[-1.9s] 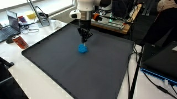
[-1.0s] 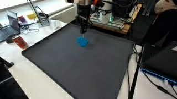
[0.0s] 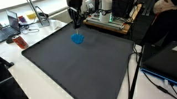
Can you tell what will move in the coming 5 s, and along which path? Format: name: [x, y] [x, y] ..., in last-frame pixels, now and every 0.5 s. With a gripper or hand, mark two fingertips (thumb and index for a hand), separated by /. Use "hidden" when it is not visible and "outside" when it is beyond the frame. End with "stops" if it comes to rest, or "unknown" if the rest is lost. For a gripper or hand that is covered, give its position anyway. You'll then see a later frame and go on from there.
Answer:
blue dough lump: [77, 39] [77, 42] [77, 45] [79, 45] [80, 45] [81, 46] [76, 49] [77, 50] [79, 51] stops
thin wooden stick: [77, 32] [77, 34] [76, 36] [77, 37] [79, 38] [79, 40] [75, 42] [72, 44] [71, 45] [72, 43] [76, 41]
gripper: [76, 27]/[77, 28] [75, 30]/[76, 31] [75, 32]/[76, 32] [76, 33]/[76, 33] [77, 33]/[78, 34] [78, 36]/[79, 36] [74, 37]/[75, 38] [70, 40]/[71, 41] [71, 42]/[71, 42] [72, 39]/[72, 40] [77, 37]/[78, 38]

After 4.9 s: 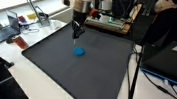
thin wooden stick: [75, 41] [80, 40] [81, 39] [81, 40] [80, 41] [79, 42] [79, 42] [80, 41] [80, 41] [79, 43] [79, 44]
gripper: [75, 37]/[76, 38] [80, 36]/[81, 37] [82, 35]/[83, 36] [82, 36]/[83, 37] [81, 37]/[82, 38] [80, 38]/[81, 39] [83, 38]/[84, 39] [84, 38]/[84, 39] [82, 38]/[83, 39] [82, 41]/[83, 42] [82, 42]/[82, 44]

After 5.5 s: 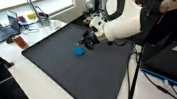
gripper: [81, 42]/[81, 43] [78, 40]/[79, 41] [78, 39]/[78, 40] [78, 38]/[79, 39] [79, 36]/[81, 37] [80, 36]/[81, 37] [78, 38]/[79, 39] [78, 40]/[79, 40] [77, 40]/[79, 41] stops

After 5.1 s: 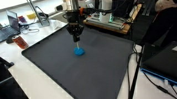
thin wooden stick: [77, 45] [79, 44] [81, 43] [80, 44] [80, 45] [80, 46] [79, 47] [78, 48] stops
human hand: outside outside outside outside [151, 1]/[148, 3] [152, 2]/[148, 5] [154, 2]/[149, 6] [156, 1]/[151, 6] [159, 3]/[153, 7] [162, 4]/[156, 9] [165, 6]/[157, 10]
gripper: [76, 41]/[78, 41] [78, 40]/[79, 40] [78, 39]/[80, 39] [78, 40]/[79, 40] [77, 41]/[78, 41] [77, 43]/[78, 42] [76, 44]/[77, 43] [74, 45]/[75, 44] stops

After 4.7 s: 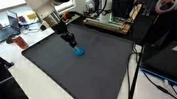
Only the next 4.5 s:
thin wooden stick: [77, 49] [78, 48] [78, 48] [77, 50] [77, 52] [77, 54] [80, 54] [84, 47] [89, 38] [92, 31]
human hand: [163, 4]/[157, 10] [166, 6]/[158, 11] [172, 10]/[168, 17] outside outside outside outside outside outside outside
gripper: [74, 45]/[75, 46] [74, 45]/[75, 45] [75, 45]/[76, 46] [74, 47]/[75, 47] [73, 49]/[74, 50] [74, 51]/[75, 52] [79, 50]/[79, 51] [84, 44]/[85, 45] [88, 34]/[89, 34] [90, 25]/[92, 25]

